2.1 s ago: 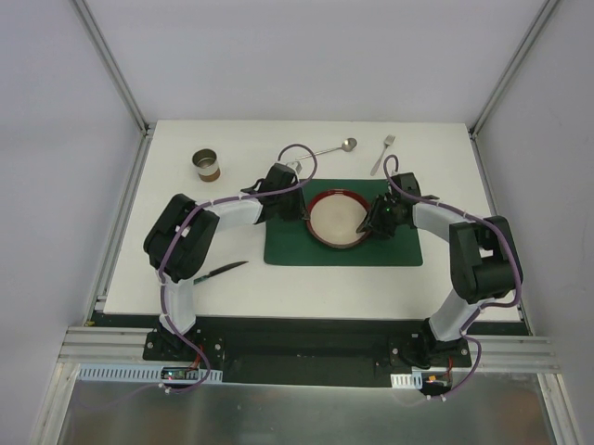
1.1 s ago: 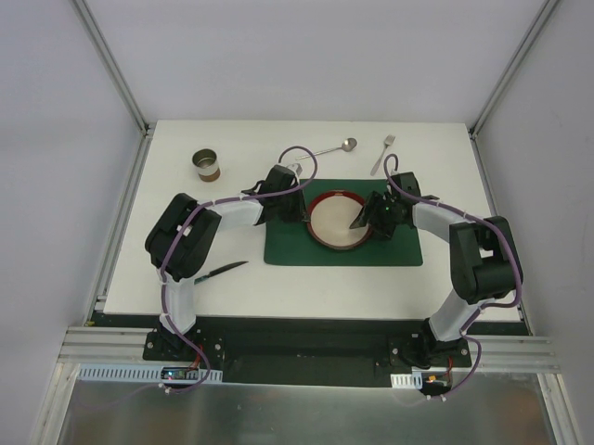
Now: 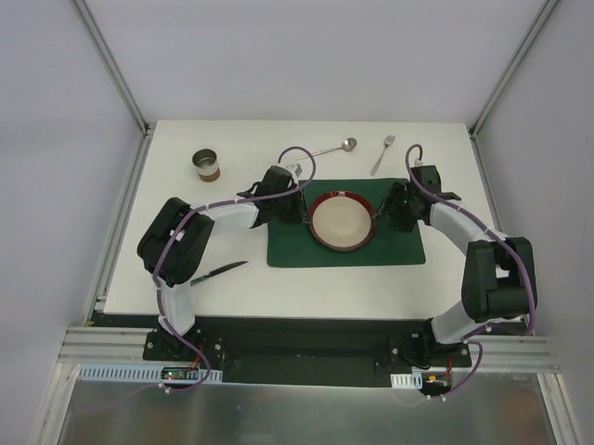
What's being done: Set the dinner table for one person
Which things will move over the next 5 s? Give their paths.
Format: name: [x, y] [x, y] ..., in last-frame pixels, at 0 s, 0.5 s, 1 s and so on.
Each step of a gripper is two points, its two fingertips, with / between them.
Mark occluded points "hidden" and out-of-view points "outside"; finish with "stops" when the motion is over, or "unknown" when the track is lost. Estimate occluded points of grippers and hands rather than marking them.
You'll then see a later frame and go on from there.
red-rimmed cream plate: [342, 221] [342, 221] [342, 221] [342, 221] [342, 221] [342, 221] [342, 221] [342, 221] [337, 221] [330, 221] [325, 222]
green placemat: [345, 222] [345, 222] [345, 222] [345, 222] [345, 222] [345, 222] [345, 222] [345, 222] [341, 223] [333, 223] [328, 224]
robot's left gripper: [309, 220]/[312, 220] [291, 212]/[294, 212] [280, 228]/[283, 227] [260, 215]/[264, 214] [259, 225]/[262, 223] [266, 234]/[269, 233] [271, 235]/[272, 235] [272, 234]/[272, 234] [267, 225]/[267, 225] [257, 226]/[257, 226] [252, 226]/[252, 226]
robot's right gripper: [375, 217]/[389, 224] [389, 204]/[395, 207] [386, 202]/[393, 207] [388, 202]/[395, 206] [388, 202]/[395, 207] [388, 201]/[395, 206] [388, 200]/[395, 205] [389, 202]/[396, 207] stops

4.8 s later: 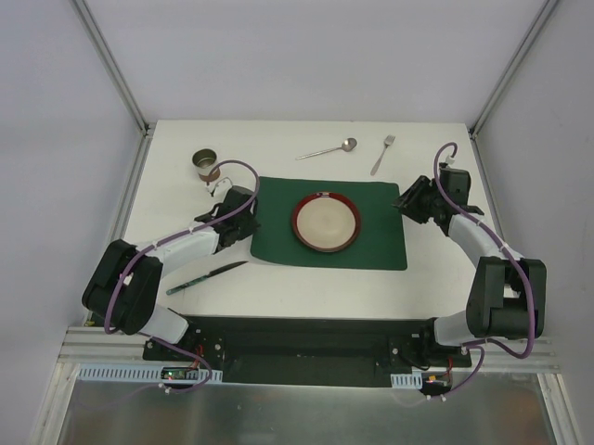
robot's left gripper: [253, 225]/[253, 225] [250, 228]/[251, 228] [245, 231]/[251, 227] [234, 206]/[242, 205] [219, 184]/[226, 188] [208, 167]/[214, 169] [207, 159]/[213, 161] [209, 157]/[215, 159] [211, 160]/[216, 161] [216, 161]/[216, 161] [242, 151]/[242, 151]
robot's right gripper: [393, 203]/[400, 209] [392, 205]/[399, 210] [392, 204]/[399, 209] [389, 203]/[395, 209] [383, 204]/[389, 211] [384, 206]/[389, 212] [384, 207]/[389, 214] stops

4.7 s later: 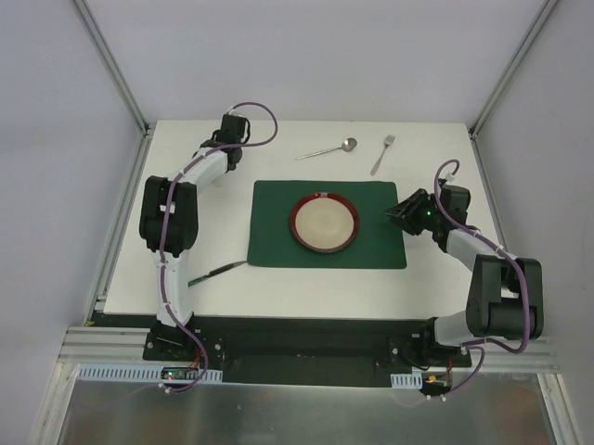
metal cup: hidden hidden [355, 183] [367, 187] [373, 202] [375, 207] [376, 204] [374, 196] [370, 186] stops
robot's left gripper: [218, 160]/[218, 160] [285, 154]/[285, 154] [349, 177]/[349, 177] [374, 188]/[374, 188] [380, 204]/[380, 204] [384, 205]/[384, 205] [385, 203]/[385, 203] [382, 200]/[382, 200] [375, 193]/[375, 193] [375, 192]/[375, 192] [372, 183]/[374, 203]
robot's right gripper: [386, 211]/[391, 217] [388, 211]/[393, 217] [404, 204]/[408, 211] [418, 198]/[422, 205] [418, 199]/[422, 207] [417, 200]/[422, 208] [415, 203]/[420, 210] stops

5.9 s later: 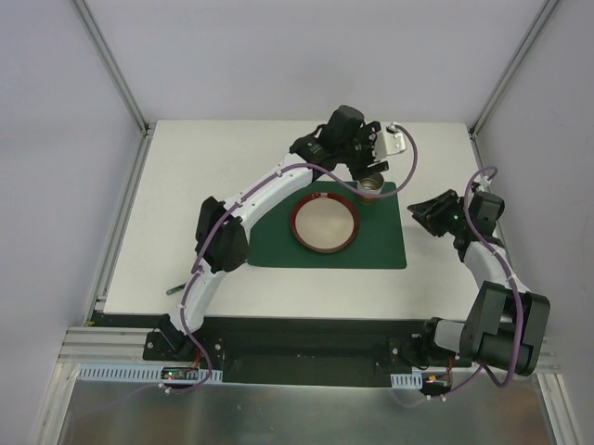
robot's left gripper: [372, 148]/[376, 169] [301, 159]/[314, 172] [218, 195]/[239, 194] [211, 253]/[233, 254] [202, 235]/[220, 243] [203, 255]/[218, 263] [212, 260]/[224, 265] [217, 263]/[228, 268] stops
robot's right gripper: [410, 207]/[413, 213] [404, 208]/[408, 215] [398, 210]/[402, 217] [397, 209]/[401, 215] [397, 209]/[401, 215] [398, 209]/[402, 215] [400, 210]/[403, 216] [402, 209]/[406, 216] [404, 209]/[407, 216] stops

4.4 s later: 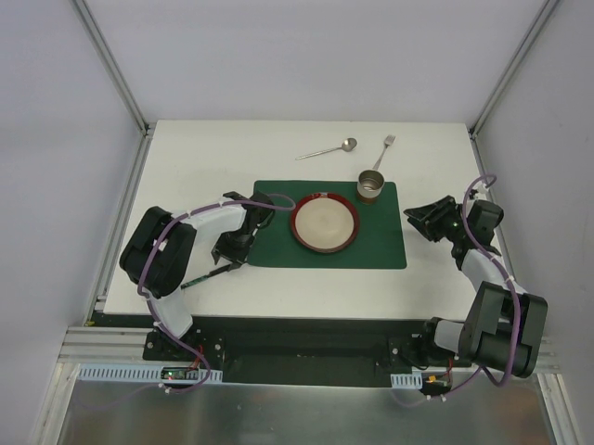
robot's left gripper: [217, 263]/[227, 268] [216, 263]/[224, 267] [214, 259]/[222, 263] [219, 232]/[226, 234] [209, 233]/[218, 235] [205, 256]/[214, 259] [206, 260]/[218, 261] [206, 281]/[219, 277] [205, 286]/[215, 278] [201, 290]/[208, 280] [200, 281]/[205, 269]

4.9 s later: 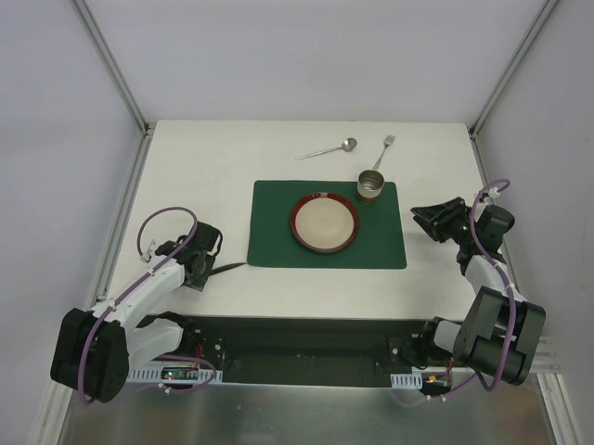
green-handled knife: [205, 275] [205, 274] [204, 271] [202, 264] [201, 257] [196, 254] [190, 257] [190, 260] stops
robot's left gripper: [199, 280]/[205, 268] [198, 281]/[202, 268] [200, 276]/[201, 271] [201, 272]/[201, 267] [202, 263]/[202, 257] [202, 255]/[202, 253] [211, 248]/[212, 246] [199, 254]/[202, 248] [200, 270]/[203, 263] [198, 268]/[200, 261] [198, 262]/[201, 250]

